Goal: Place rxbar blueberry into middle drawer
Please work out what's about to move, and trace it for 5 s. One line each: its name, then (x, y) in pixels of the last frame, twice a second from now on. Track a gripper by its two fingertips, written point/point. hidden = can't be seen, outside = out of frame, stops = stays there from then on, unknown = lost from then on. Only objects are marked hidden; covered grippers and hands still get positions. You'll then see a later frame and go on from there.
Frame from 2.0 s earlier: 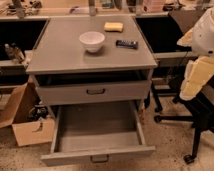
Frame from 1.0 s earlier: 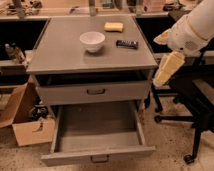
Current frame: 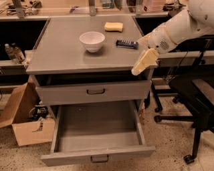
dark blue rxbar snack bar: (127, 44) (127, 44) (127, 44) (127, 44) (127, 44) (127, 44) (127, 44) (127, 44) (127, 44) (128, 41) (131, 35)
robot gripper with yellow fingers: (134, 73)/(138, 41) (130, 65)/(134, 37) (125, 54)/(136, 30) (123, 45)/(140, 23) (121, 44)/(139, 26) (119, 45)/(137, 29) (117, 47)/(135, 33) (118, 46)/(133, 34) (120, 45)/(128, 38) (122, 42)/(126, 38) (125, 35)/(130, 30)

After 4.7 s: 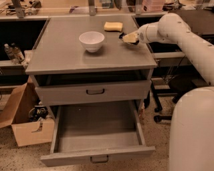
dark blue rxbar snack bar: (129, 39) (132, 32) (127, 29) (126, 30) (129, 32) (134, 54) (135, 66) (131, 79) (125, 102) (119, 117) (116, 121)
robot gripper with yellow fingers: (123, 39)/(127, 35) (126, 33)/(132, 28) (120, 30)/(127, 23) (119, 31)/(126, 23) (122, 34)/(128, 24) (126, 57)/(133, 46) (127, 69)/(133, 58) (123, 82)/(129, 71) (118, 105)/(123, 94) (112, 121)/(118, 110) (110, 125)/(115, 115)

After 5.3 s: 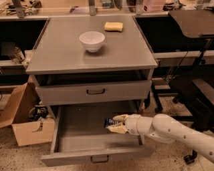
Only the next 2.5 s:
dark blue rxbar snack bar: (114, 125) (113, 127) (112, 129) (112, 127) (113, 128) (114, 130)
robot gripper with yellow fingers: (107, 128)/(113, 119) (107, 130)/(112, 121) (106, 131)/(111, 123) (106, 130)/(112, 122) (106, 131)/(116, 118) (106, 133)/(119, 114)

